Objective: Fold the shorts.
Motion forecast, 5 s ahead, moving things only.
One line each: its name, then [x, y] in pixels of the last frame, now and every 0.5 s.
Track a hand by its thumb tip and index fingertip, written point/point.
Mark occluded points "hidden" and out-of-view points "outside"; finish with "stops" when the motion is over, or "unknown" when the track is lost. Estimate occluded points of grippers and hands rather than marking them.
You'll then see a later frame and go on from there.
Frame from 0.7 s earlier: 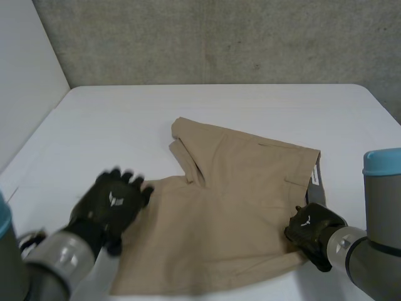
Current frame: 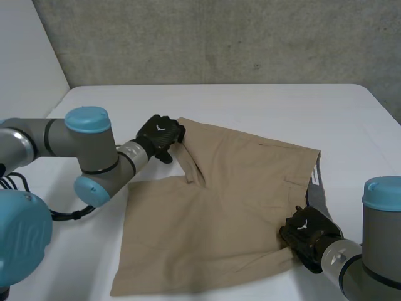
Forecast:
khaki shorts: [222, 212] [222, 212] [221, 211] [218, 209] [218, 204] [223, 202] [234, 199] [248, 189] [255, 187] [252, 186] [257, 191]
left black robot hand: [169, 161]/[181, 139] [171, 157]/[182, 143] [157, 163]/[169, 146] [140, 170]/[153, 134] [130, 233]/[147, 191] [115, 269]/[134, 236] [126, 197]/[140, 169] [172, 137]/[183, 102] [178, 147]/[189, 96] [164, 187]/[176, 128] [148, 178]/[158, 114]
right black robot hand: [297, 252]/[283, 236] [298, 252]/[283, 235] [298, 252]/[284, 235] [295, 245]/[281, 229] [298, 235]/[286, 217] [316, 239]/[301, 219] [334, 228]/[316, 208] [338, 172]/[325, 139] [340, 175]/[332, 134] [337, 228]/[331, 208] [282, 179]/[262, 158]

